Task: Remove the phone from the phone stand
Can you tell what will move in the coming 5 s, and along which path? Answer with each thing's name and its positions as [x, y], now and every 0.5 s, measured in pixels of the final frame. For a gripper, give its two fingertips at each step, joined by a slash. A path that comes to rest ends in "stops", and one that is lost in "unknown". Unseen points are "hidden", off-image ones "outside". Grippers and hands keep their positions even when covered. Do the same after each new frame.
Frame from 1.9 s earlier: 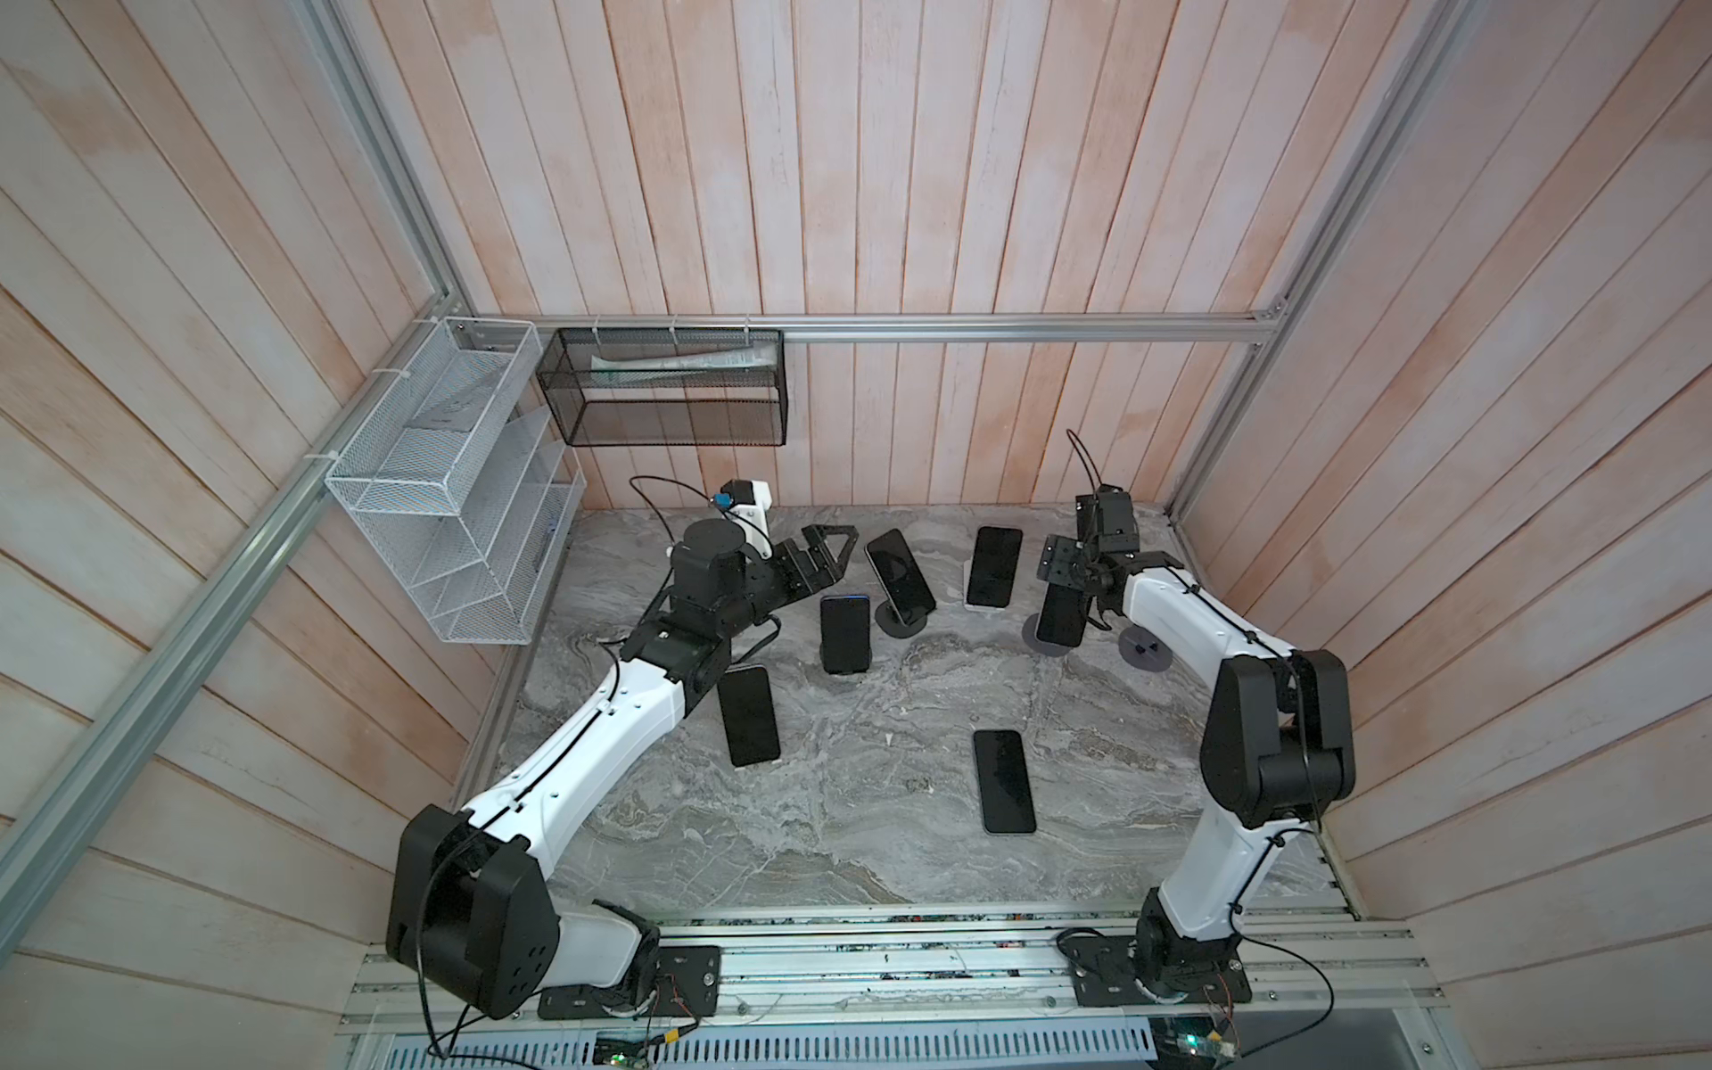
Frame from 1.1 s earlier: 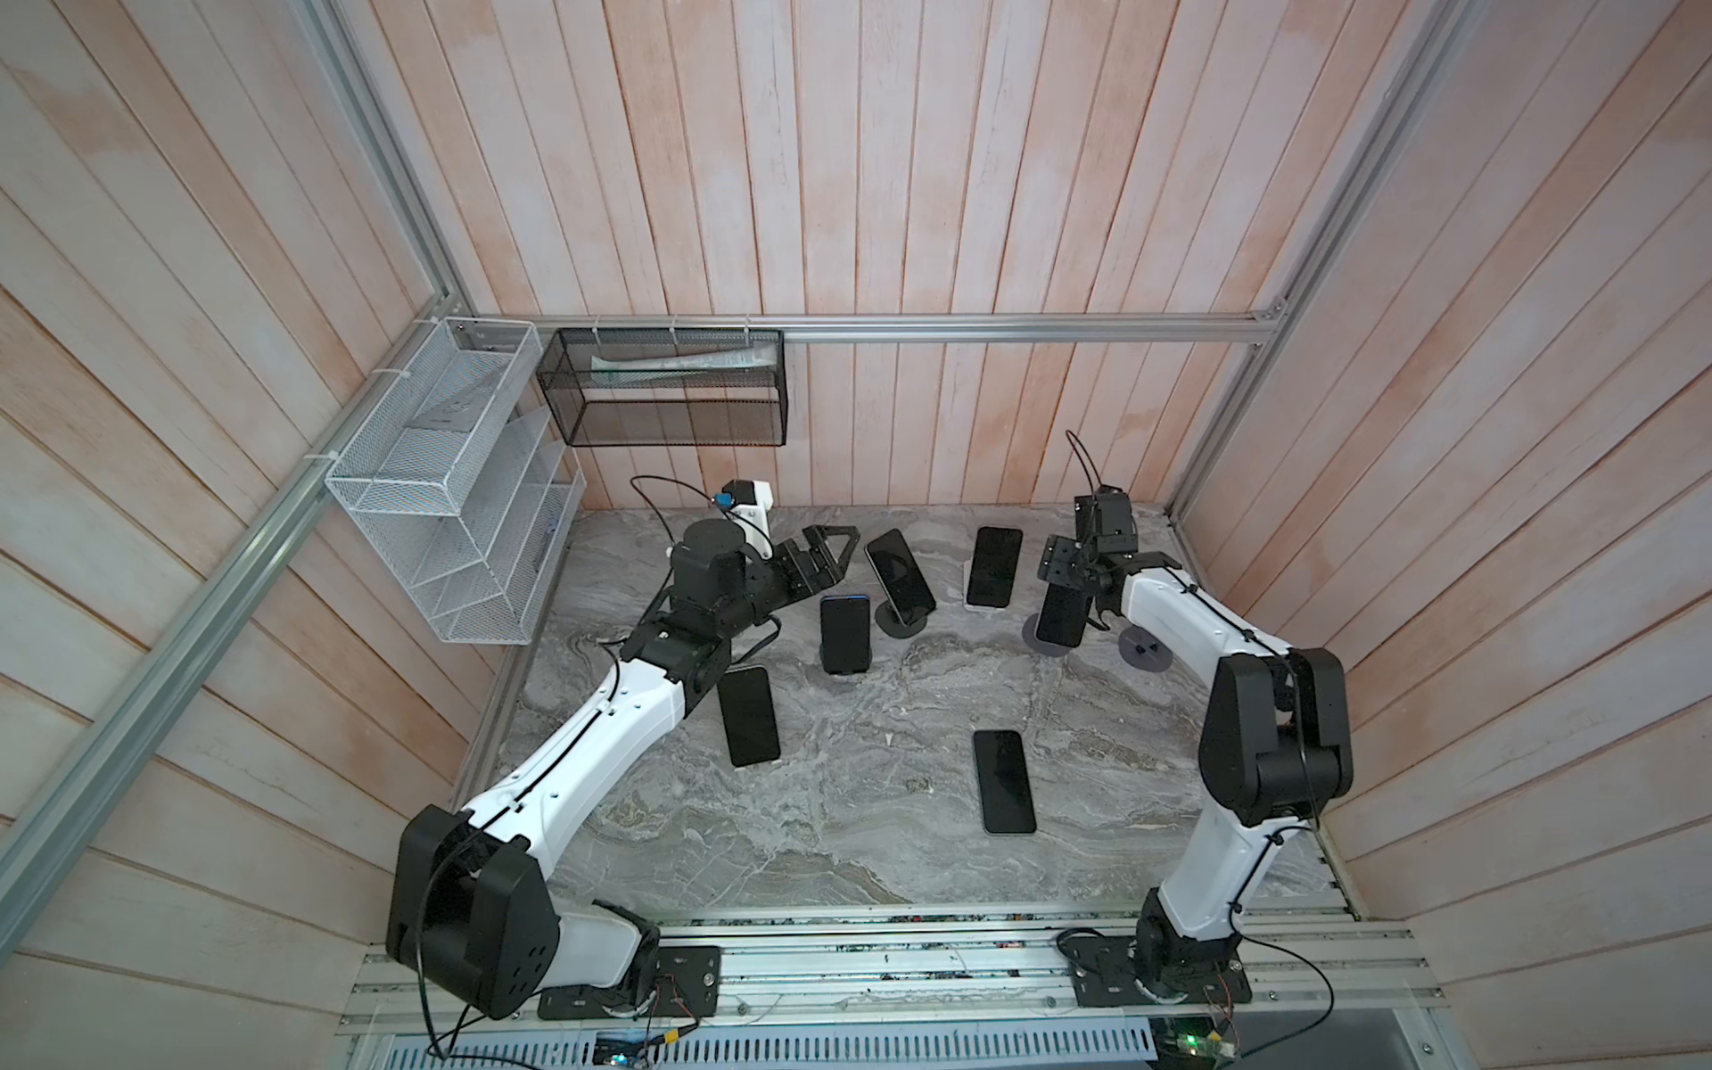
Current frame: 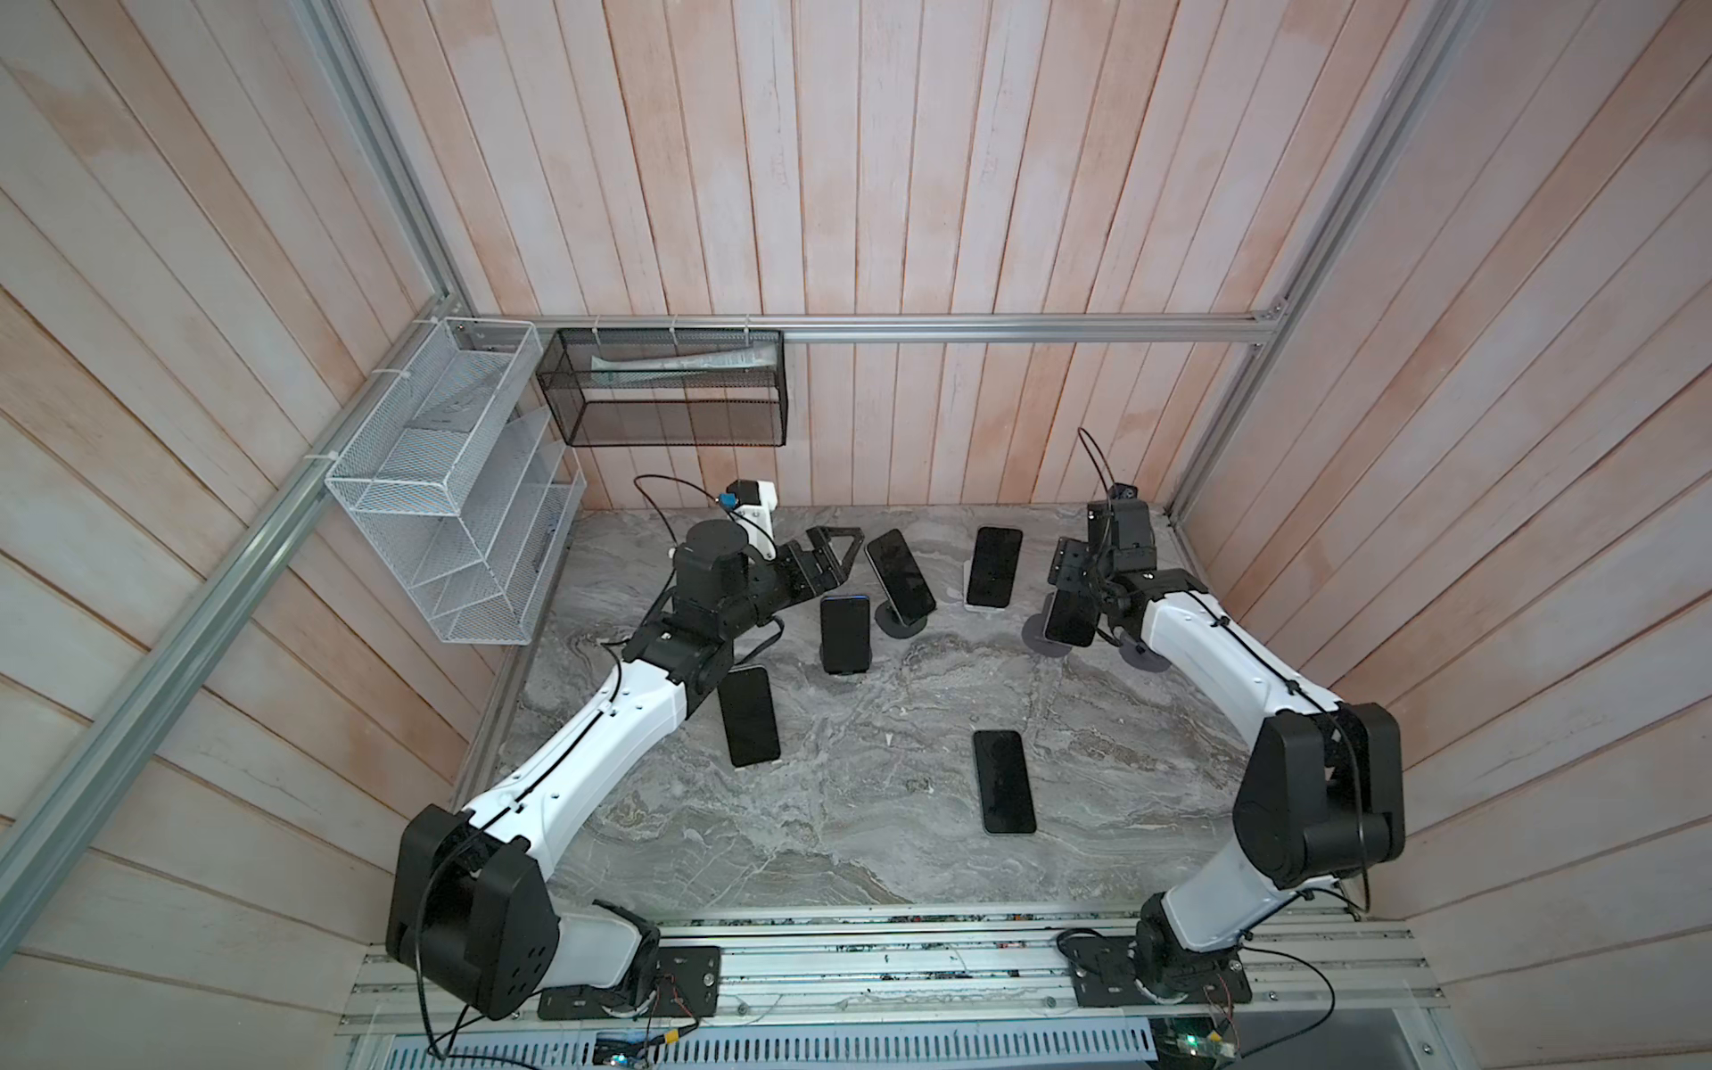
black phone: [1075, 605] [1067, 626] [1038, 669] [1024, 682] [1000, 698] [955, 733] [930, 769] [934, 789] stops
left gripper: [861, 530]/[851, 540] [888, 554]/[880, 564] [888, 554]/[880, 564] [872, 540]/[861, 551] [824, 516]/[819, 530] [811, 508]/[807, 523] [804, 503]/[802, 519] [808, 504]/[804, 520] stops
right gripper: [1051, 583]/[1102, 594] [1041, 607]/[1094, 618] [1017, 650]/[1067, 661] [1000, 666]/[1054, 674] [974, 685]/[1027, 690] [927, 715]/[984, 719] [899, 745]/[958, 748] [902, 762]/[961, 764] stops

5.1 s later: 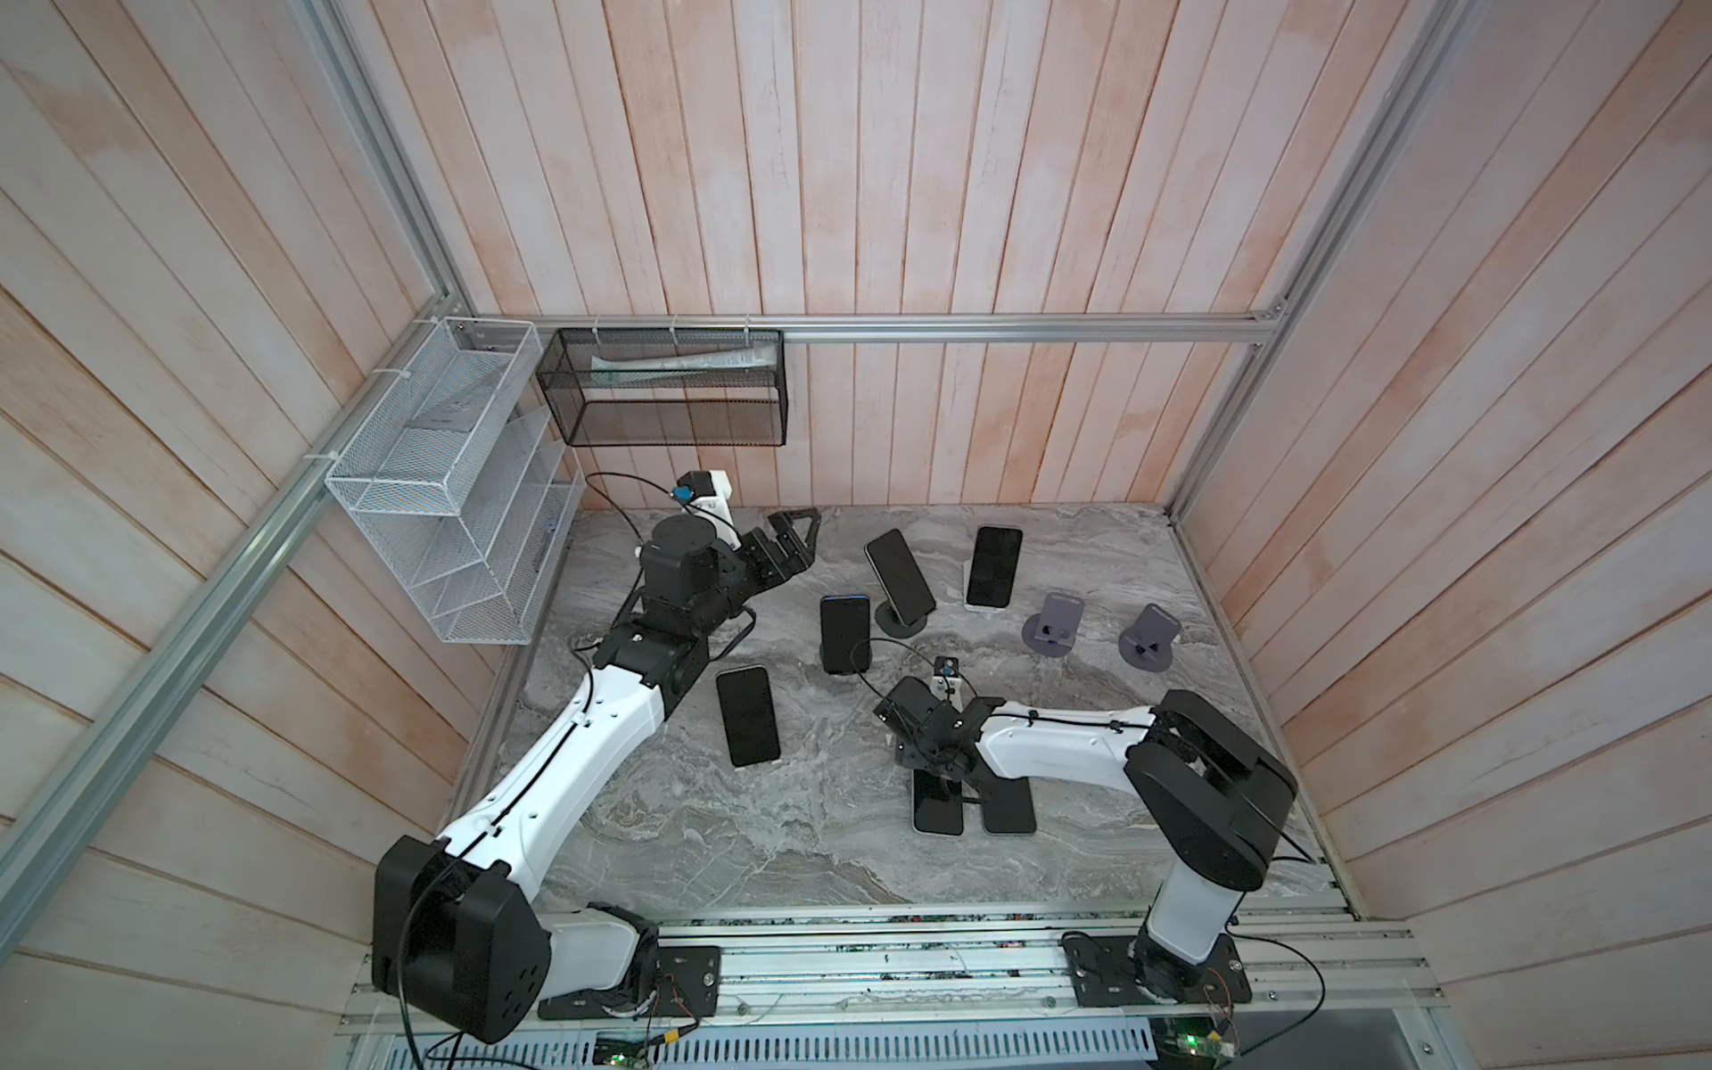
grey round-base phone stand: [1054, 626] [1054, 626] [1054, 626] [1054, 626] [1054, 626] hidden [1054, 626] [1054, 626] [1056, 626] [1075, 621] [1089, 608]
left gripper: [819, 508]/[810, 524] [819, 508]/[810, 524] [824, 511]/[816, 524] [827, 511]/[819, 527] [835, 514]/[827, 530] [845, 564]/[837, 580] [862, 642]/[851, 658] stops
right gripper: [907, 765]/[966, 768] [904, 762]/[963, 765] [902, 762]/[960, 765] [888, 765]/[963, 773] [902, 728]/[963, 736] [996, 653]/[1047, 665] [1025, 624]/[1070, 634] [1028, 628]/[1070, 636] [1035, 626]/[1072, 634] [1051, 620]/[1089, 628] [1064, 602]/[1102, 610]

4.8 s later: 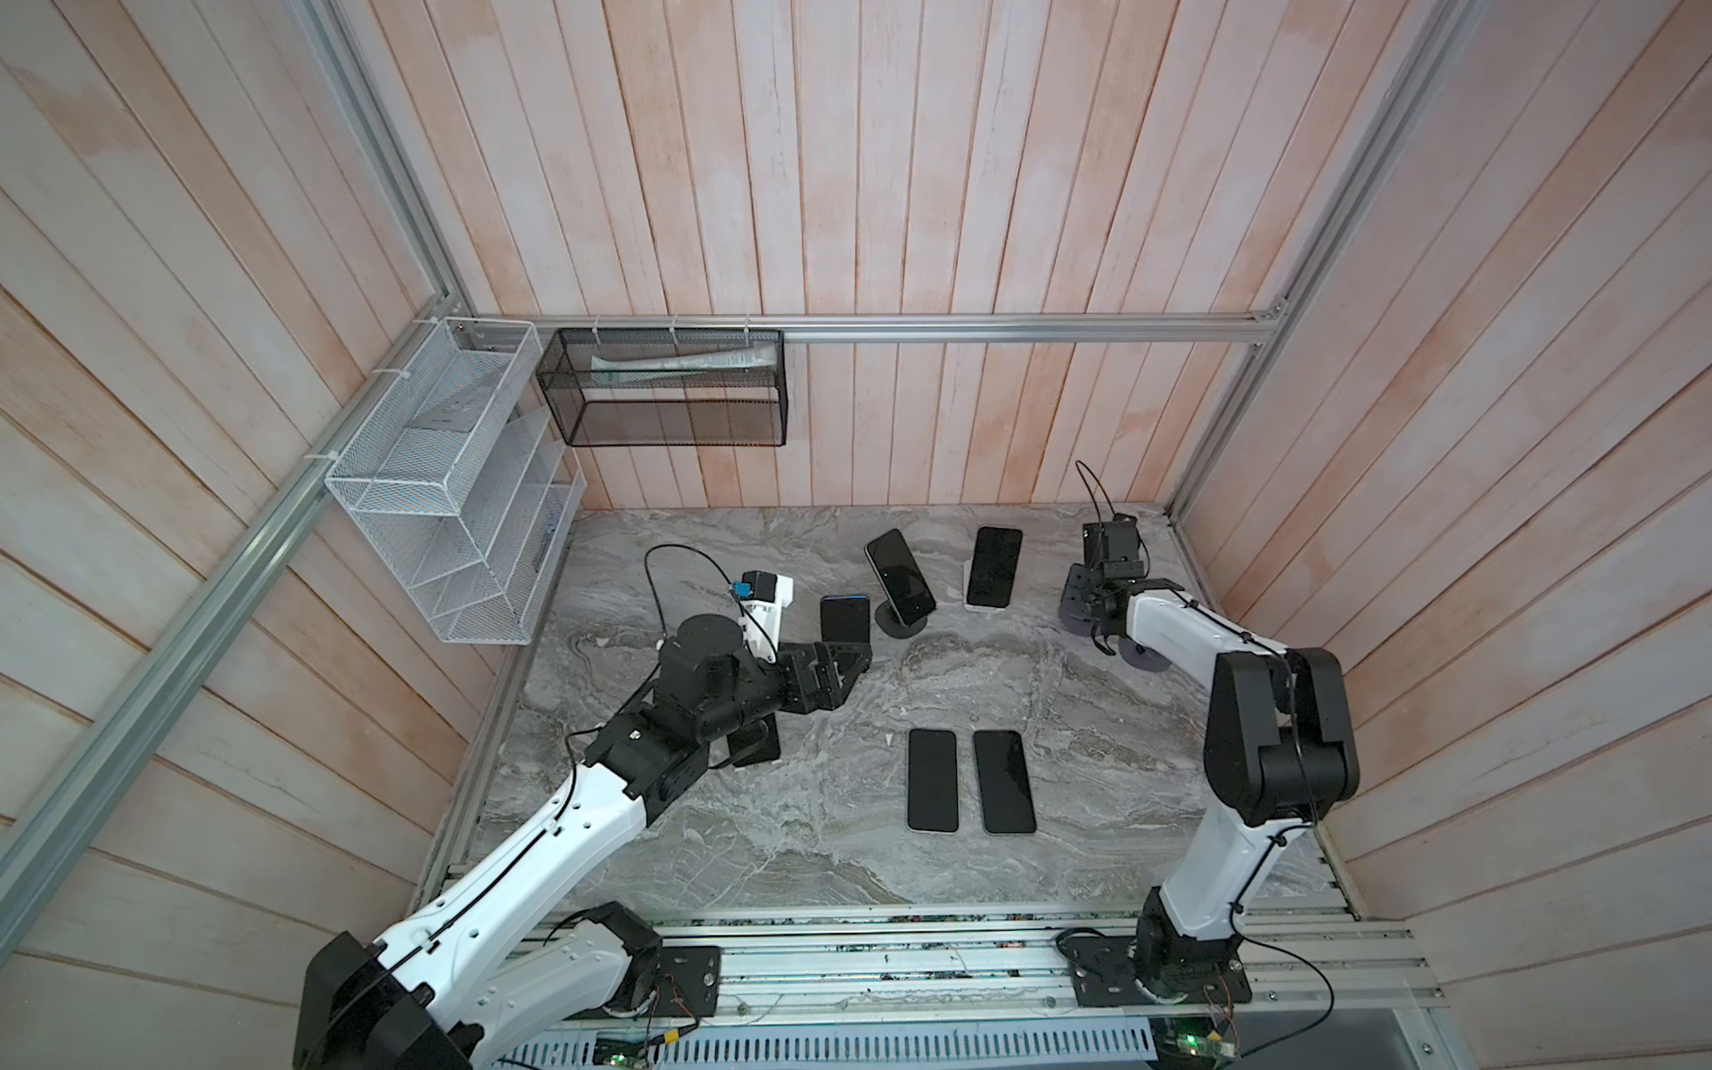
black phone: [992, 564] [992, 564] [992, 564] [992, 564] [992, 564] [992, 564] [992, 564] [992, 564] [991, 558] [1005, 588] [1042, 674]
left gripper: [867, 647]/[856, 663] [861, 669]/[851, 682] [837, 695]/[824, 709] [826, 694]/[816, 707] [819, 692]/[810, 705] [819, 688]/[810, 701] [819, 685]/[810, 699] [819, 680]/[810, 694] [819, 673]/[809, 686] [817, 663]/[806, 677] [813, 656]/[802, 672]
right gripper: [1065, 602]/[1102, 610] [1062, 602]/[1102, 610] [1051, 583]/[1099, 591] [997, 555]/[1050, 563] [957, 537]/[1014, 545] [955, 542]/[1016, 550] [957, 559]/[1017, 567] [962, 562]/[1017, 570] [961, 555]/[1015, 563] [975, 584]/[1029, 592] [1013, 667]/[1068, 675]

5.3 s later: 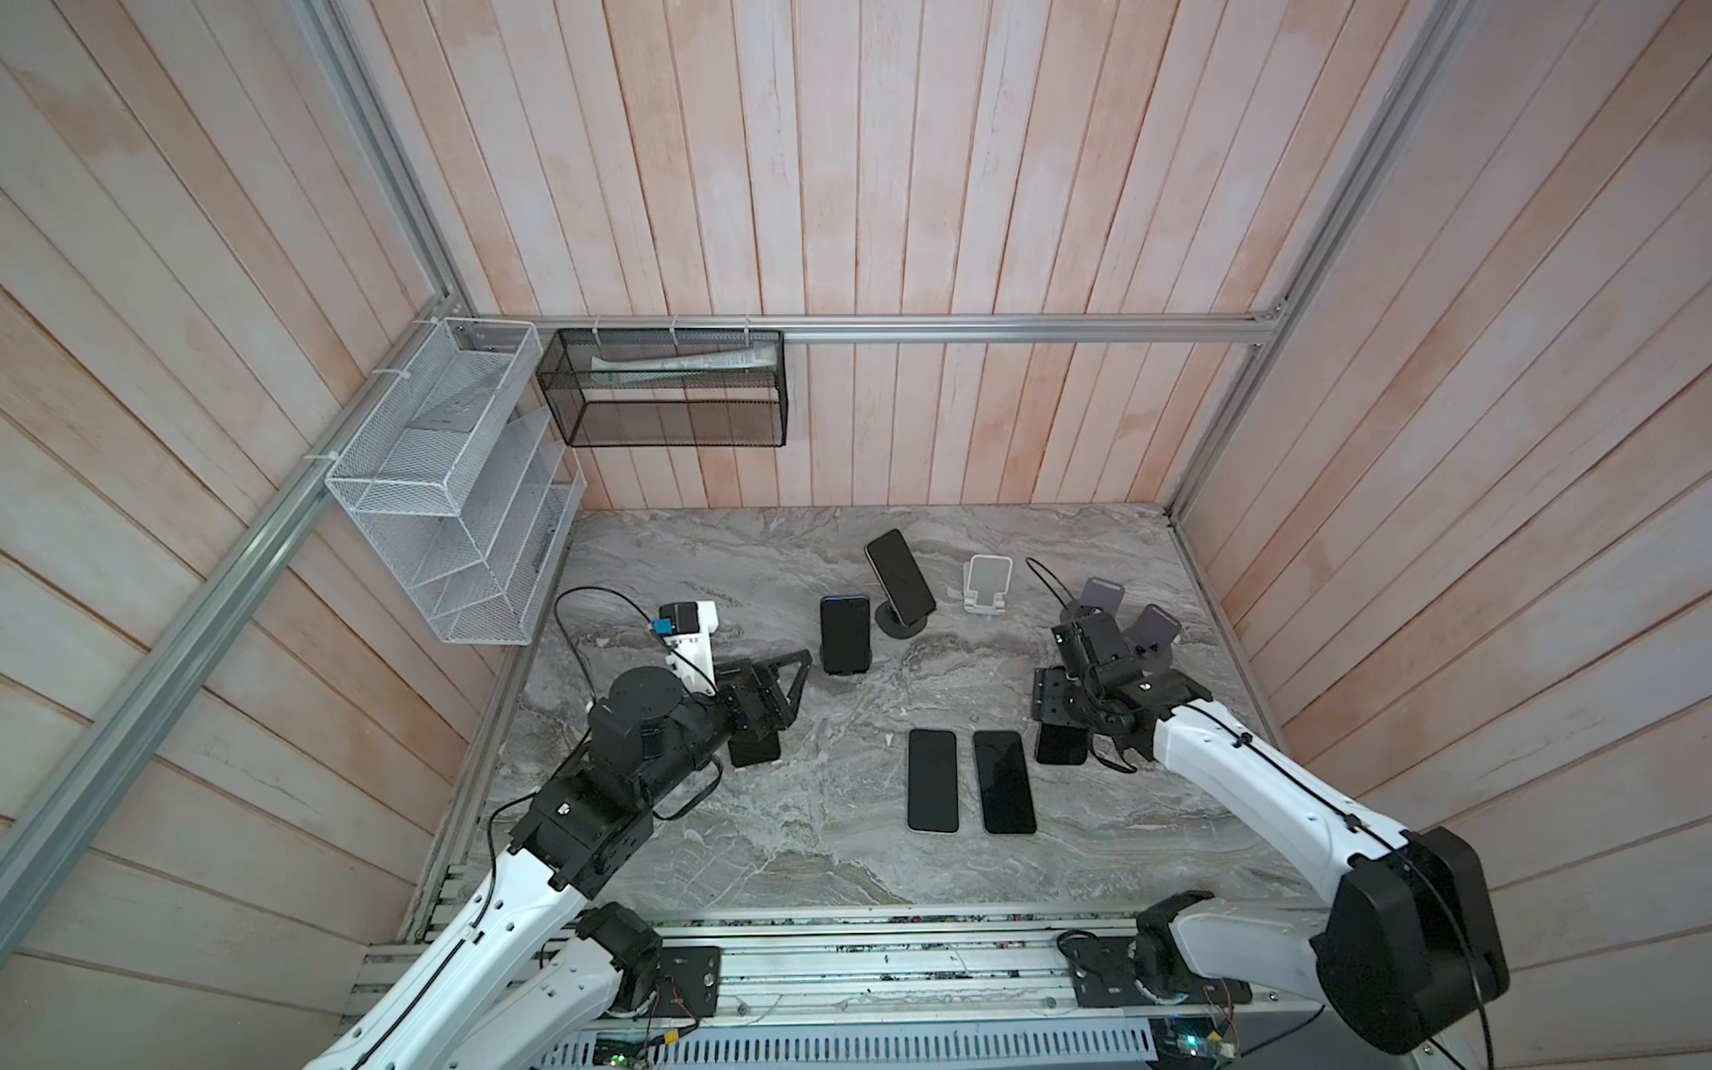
black phone: [1062, 720] [1072, 740] [1069, 760] [1065, 766] stops
left gripper: [810, 653]/[800, 669] [818, 653]/[807, 669] [832, 655]/[821, 671] [841, 655]/[830, 671] [838, 653]/[827, 669] [831, 650]/[820, 666] [826, 651]/[815, 666] [825, 650]/[814, 664] [819, 642]/[808, 657] [791, 632]/[775, 643] [781, 660]/[743, 665]
right gripper: [1033, 712]/[1089, 720] [1042, 722]/[1098, 730] [1037, 737]/[1095, 743] [1033, 744]/[1092, 749] [1028, 744]/[1088, 748] [1022, 740]/[1083, 743] [1025, 708]/[1084, 715] [1029, 695]/[1083, 705] [1023, 695]/[1060, 710] [1024, 632]/[1031, 658] [1013, 616]/[1023, 636]

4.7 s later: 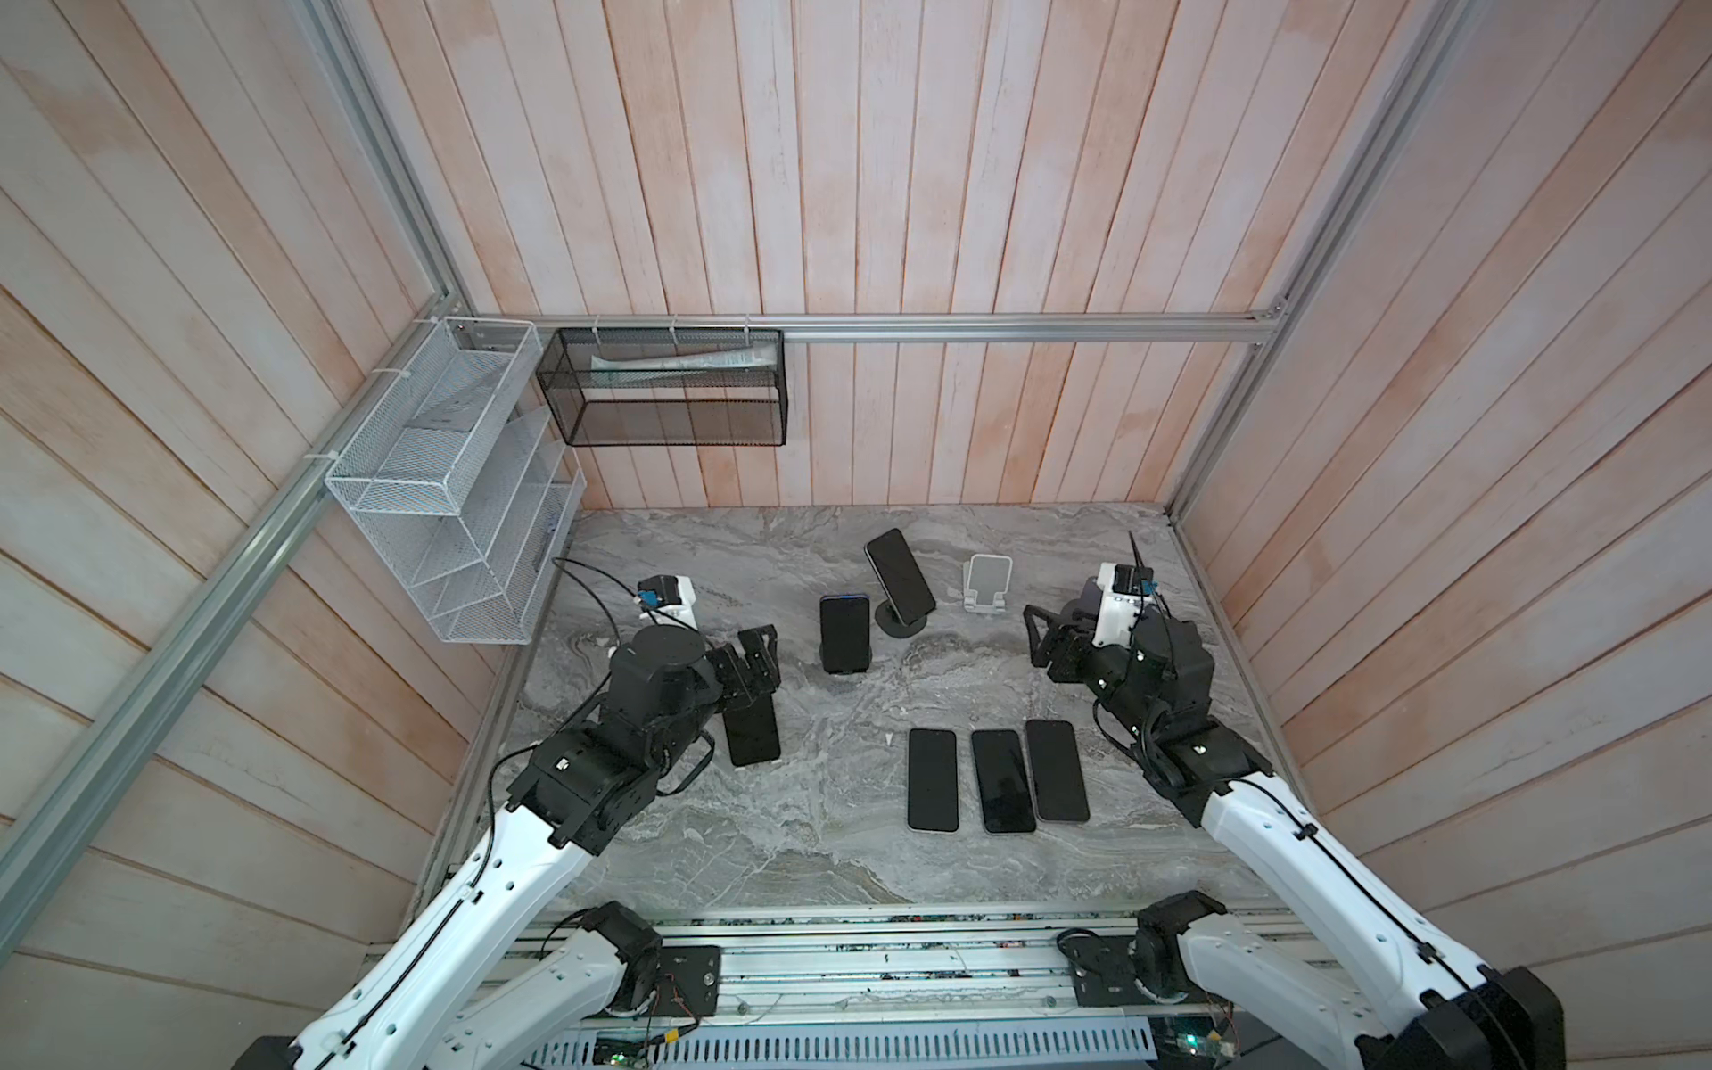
black phone: [749, 717] [749, 717] [749, 717] [749, 717] [749, 717] [749, 717] [741, 717] [770, 704] [845, 746] [861, 775] [866, 775]
left gripper: [776, 626]/[752, 634] [786, 690]/[736, 693] [785, 695]/[731, 699] [784, 700]/[725, 705] [783, 705]/[722, 710] [780, 708]/[720, 713] [770, 709]/[712, 714] [800, 701]/[741, 701] [875, 741]/[816, 733] [892, 763]/[834, 755] [896, 762]/[839, 755]
right gripper: [1024, 607]/[1033, 629] [1003, 623]/[1014, 642] [1003, 624]/[1013, 643] [1003, 625]/[1012, 644] [1005, 625]/[1012, 645] [1009, 624]/[1015, 645] [1014, 623]/[1019, 645] [1014, 626]/[1019, 645] [995, 639]/[1006, 658] stops

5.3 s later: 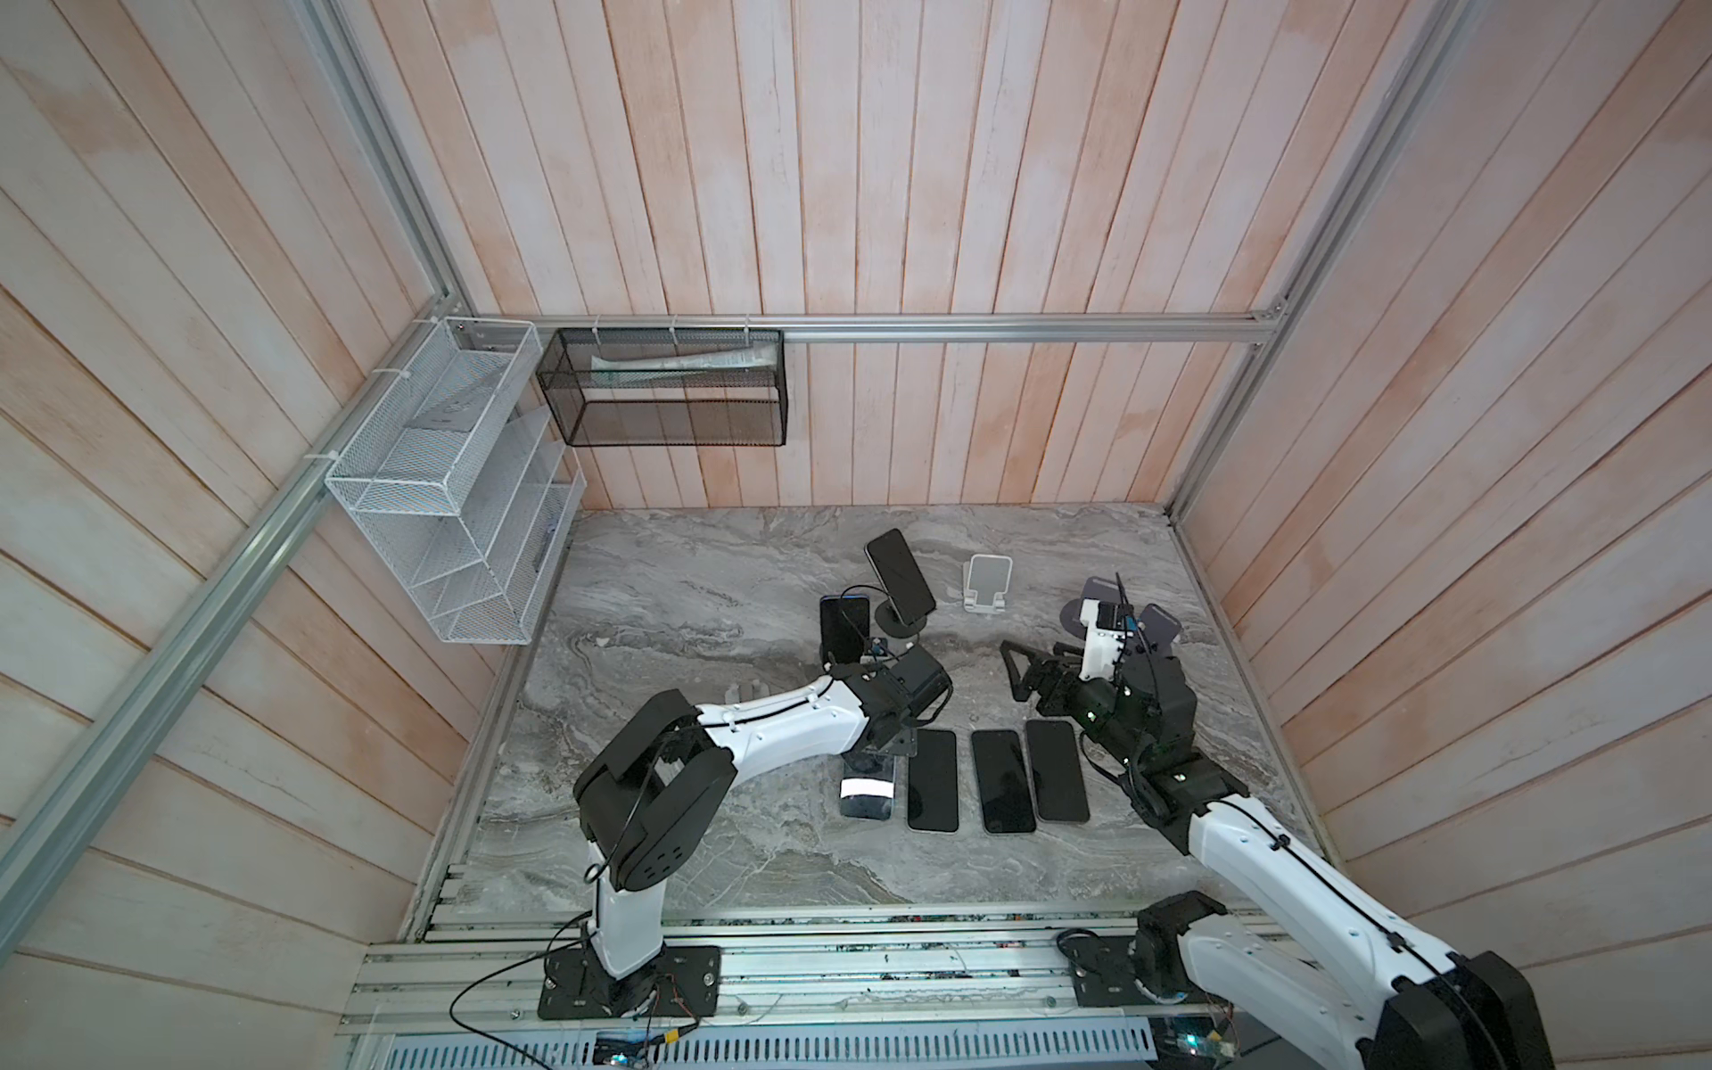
dark flat-base phone stand: [754, 717] [754, 717] [754, 717] [754, 717] [754, 717] hidden [773, 722] [765, 717] [740, 642] [728, 596] [728, 599]
left gripper: [896, 757]/[840, 752] [896, 760]/[838, 755] [900, 762]/[837, 757] [912, 765]/[846, 759] [922, 749]/[857, 745] [884, 719]/[824, 717] [825, 712]/[773, 708] [794, 715]/[745, 708] [764, 642]/[721, 635] [748, 594]/[707, 590] [746, 594]/[703, 591]

